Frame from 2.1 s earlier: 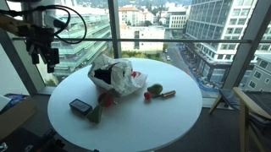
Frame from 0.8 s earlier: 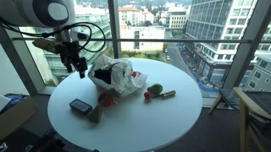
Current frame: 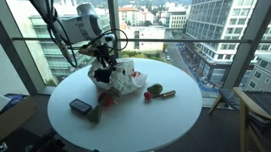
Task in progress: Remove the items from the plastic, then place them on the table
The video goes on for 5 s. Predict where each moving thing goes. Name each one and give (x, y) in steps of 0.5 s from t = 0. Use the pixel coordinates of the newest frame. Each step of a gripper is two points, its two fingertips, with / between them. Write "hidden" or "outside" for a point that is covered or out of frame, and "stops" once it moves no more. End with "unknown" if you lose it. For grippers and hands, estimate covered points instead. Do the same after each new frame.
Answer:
dark teal cloth: (106, 76) (105, 76) (105, 76) (105, 77) (105, 77) (105, 76) (104, 69) (103, 55) (99, 39) (86, 30) (73, 29)
gripper: (115, 70)/(105, 68) (110, 72)/(102, 70) (104, 73)/(96, 71) (113, 77)/(106, 75) (114, 81)/(109, 80) (112, 80)/(111, 79) (108, 68)/(108, 68) (107, 43)/(106, 43) (96, 16)/(95, 16) outside (66, 2)/(64, 1)

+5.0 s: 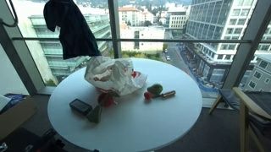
dark teal cloth: (73, 29) (69, 50) (67, 70) (68, 73) (69, 77) stops
gripper: (66, 2)/(64, 1) (65, 44)/(63, 43) (65, 56)/(62, 55) (90, 53)/(81, 51) (106, 54)/(97, 51) (106, 73)/(99, 69) (108, 78)/(100, 75) (112, 82)/(105, 80) (116, 85)/(110, 82) (115, 82)/(113, 81) (116, 82)/(115, 82)

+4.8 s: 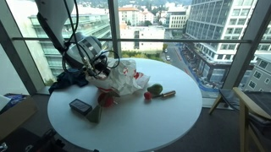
pale pink printed cloth: (106, 78) (105, 77) (105, 77) (105, 77) (105, 77) (106, 78) (106, 78) (106, 78) (104, 76) (102, 72) (104, 51)
gripper: (115, 81)/(115, 81) (116, 75)/(115, 75) (109, 66)/(109, 66) (108, 83)/(105, 81) (118, 79)/(111, 77) (119, 82)/(114, 80) (118, 82)/(116, 81) (118, 81)/(117, 81) (113, 75)/(112, 74) (107, 65)/(107, 64) (107, 38)/(106, 38)

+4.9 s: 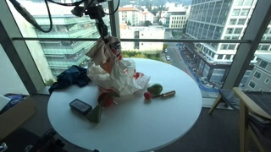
pale pink printed cloth: (105, 54) (99, 30) (83, 20) (76, 48) (79, 68) (80, 76) stops
gripper: (107, 43)/(107, 43) (96, 12)/(96, 12) (77, 6)/(77, 6) (73, 35)/(72, 34) (76, 44)/(73, 43) (87, 42)/(79, 37) (97, 46)/(90, 40) (106, 69)/(101, 62) (113, 73)/(109, 65) (110, 80)/(106, 72) (113, 86)/(108, 79)

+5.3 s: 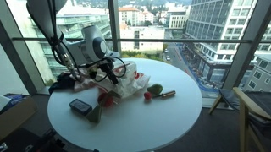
gripper: (117, 87)/(112, 80) (113, 88)/(109, 81) (117, 89)/(113, 83) (121, 87)/(117, 81) (122, 88)/(120, 85) (125, 80)/(124, 79) (121, 82)/(119, 80) (121, 87)/(117, 81) (126, 89)/(122, 84) (125, 90)/(122, 86) (125, 88)/(123, 86)

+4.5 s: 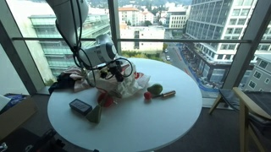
yellow tube with pink cap: hidden hidden (119, 72) (106, 58) (89, 54) (69, 61) (71, 71) (74, 80) (75, 85) stops
gripper: (125, 90)/(122, 86) (125, 88)/(123, 86) (123, 77)/(122, 75) (114, 62)/(112, 60) (94, 53)/(91, 50) (75, 64)/(70, 61) (75, 76)/(70, 75) (81, 76)/(71, 75) (95, 76)/(84, 73) (93, 65)/(83, 59) (91, 62)/(82, 58)

